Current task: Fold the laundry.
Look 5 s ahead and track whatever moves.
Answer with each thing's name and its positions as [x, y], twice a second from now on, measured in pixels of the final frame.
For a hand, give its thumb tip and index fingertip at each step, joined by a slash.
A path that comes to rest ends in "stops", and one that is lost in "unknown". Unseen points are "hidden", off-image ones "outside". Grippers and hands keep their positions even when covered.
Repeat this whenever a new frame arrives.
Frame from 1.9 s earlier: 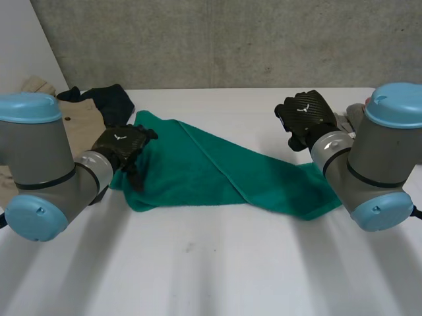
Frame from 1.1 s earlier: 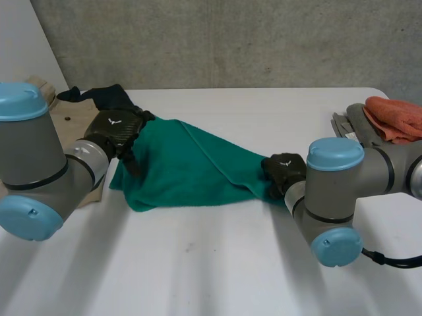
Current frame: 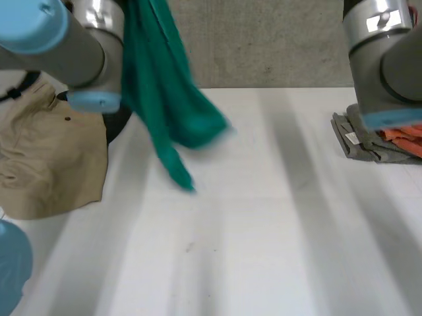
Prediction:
green towel: [162, 89] [155, 122] [154, 102] [179, 111] [214, 122] [223, 100] [204, 159] [223, 138] [235, 117] [251, 97] [262, 105]
left robot hand: outside [146, 74]/[154, 58] [137, 30]/[146, 10] [141, 55]/[150, 35] [153, 79]/[163, 58] [162, 99]/[171, 78] [115, 168]/[135, 118] [136, 174]/[158, 136] [145, 148]/[163, 117] [123, 47]/[126, 17] [183, 148]/[194, 97]
right robot hand: outside [272, 124]/[268, 64] [219, 180]/[217, 130] [255, 138]/[250, 111] [310, 76]/[301, 59] [303, 90]/[297, 72] [316, 149]/[307, 132] [298, 88]/[288, 70] [285, 38]/[276, 21] outside outside

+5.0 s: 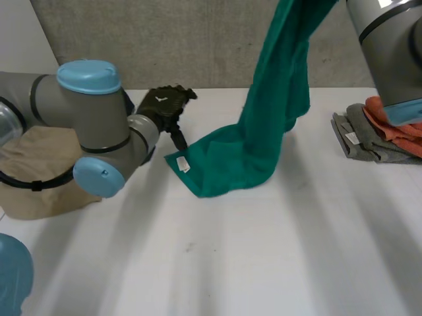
green towel: [262, 105] [267, 99] [224, 41] [222, 97] [220, 153] [221, 165] [222, 137] [222, 138] [221, 148] [221, 157] [224, 165]
left robot hand: [183, 148]/[194, 97] [217, 155]/[219, 128] [128, 9]/[132, 0] [119, 74]/[127, 54] [111, 140]/[122, 109] [143, 172]/[167, 141] [147, 125]/[160, 103] [132, 131]/[141, 106] [115, 154]/[123, 123] [103, 171]/[113, 136] [115, 179]/[130, 151]
right robot hand: outside outside outside outside [324, 155]/[316, 140] [327, 157]/[318, 142] [327, 126]/[318, 112] [327, 135]/[319, 120] [328, 156]/[319, 140] [327, 174]/[318, 158] [334, 184]/[323, 169]

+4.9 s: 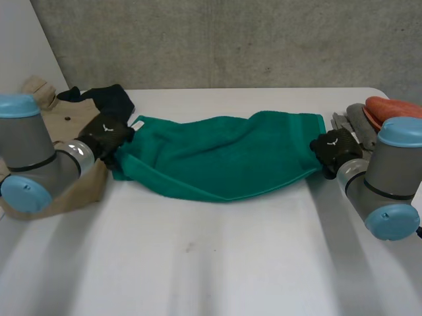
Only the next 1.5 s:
green towel: [221, 158] [235, 195] [233, 115] [220, 72]
left robot hand: [117, 169]/[131, 138] [105, 221]/[126, 201] [80, 99]/[92, 90] [85, 58]/[88, 47]
right robot hand: [327, 176]/[318, 160] [363, 217]/[343, 203] [381, 99]/[370, 88] [354, 59]/[349, 45]

